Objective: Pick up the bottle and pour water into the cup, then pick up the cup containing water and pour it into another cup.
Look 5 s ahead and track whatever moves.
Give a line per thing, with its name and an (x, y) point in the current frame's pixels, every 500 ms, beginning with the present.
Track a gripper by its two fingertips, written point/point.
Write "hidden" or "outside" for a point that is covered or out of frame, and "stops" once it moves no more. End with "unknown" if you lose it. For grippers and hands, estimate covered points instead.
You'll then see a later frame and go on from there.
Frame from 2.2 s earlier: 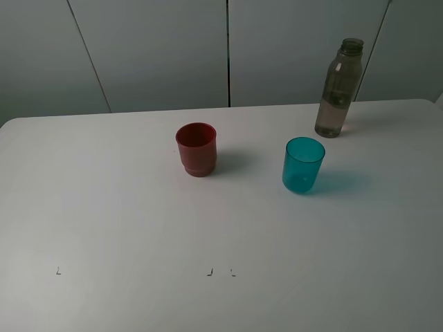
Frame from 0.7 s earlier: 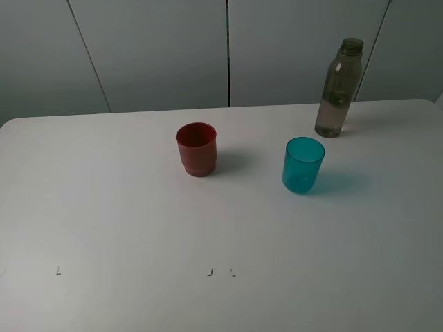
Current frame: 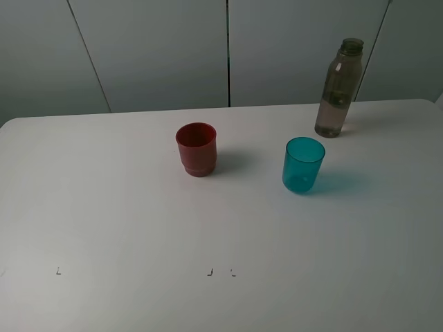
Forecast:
black robot gripper: outside outside outside outside outside outside (392, 96)/(395, 91) (370, 119)/(373, 114) (370, 135)/(374, 130) (365, 136)/(375, 130) (355, 126)/(376, 120)

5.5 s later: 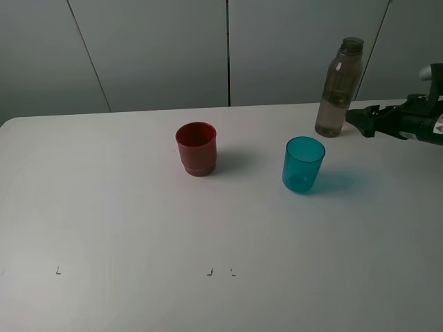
black robot gripper: (346, 116)/(378, 109) (340, 117)/(374, 106) (331, 113)/(365, 100) (324, 103)/(354, 91) (318, 101)/(345, 90) (309, 100)/(333, 89) (309, 96)/(328, 89) (311, 97)/(327, 91) (313, 96)/(330, 89) (316, 95)/(333, 88) (320, 98)/(337, 87)

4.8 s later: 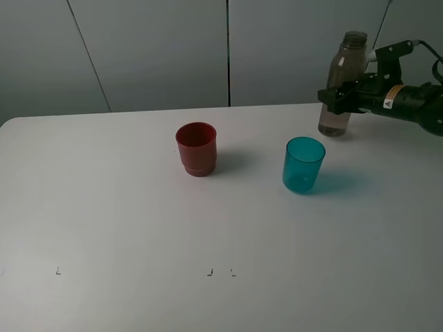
smoky translucent bottle: (343, 85) (350, 89) (348, 94) (345, 104) (343, 108) (343, 109) (343, 109) (342, 108) (342, 107) stops
black robot gripper: (318, 95)/(334, 87) (325, 102)/(341, 88) (325, 110)/(339, 90) (325, 123)/(336, 95) (327, 125)/(334, 93) (330, 125)/(332, 91) (332, 125)/(332, 91) (332, 124)/(331, 90) (332, 122)/(330, 89) stops

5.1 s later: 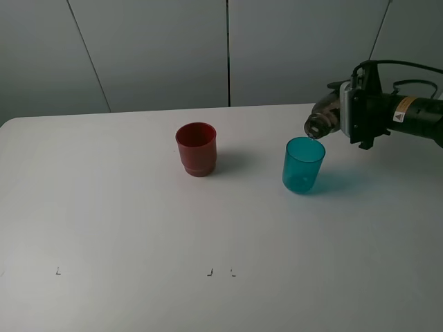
smoky translucent bottle: (340, 104) (340, 103) (340, 102) (340, 100) (341, 97) (341, 95) (342, 92) (342, 91) (341, 92) (339, 95) (346, 87)
black robot gripper: (332, 120)/(327, 86) (332, 118)/(326, 84) (332, 117)/(326, 84) (333, 115)/(325, 82) (334, 113)/(325, 80) (335, 110)/(326, 77) (336, 108)/(326, 74) (335, 107)/(327, 73) (332, 108)/(329, 73) (326, 110)/(332, 75) (321, 101)/(339, 82)

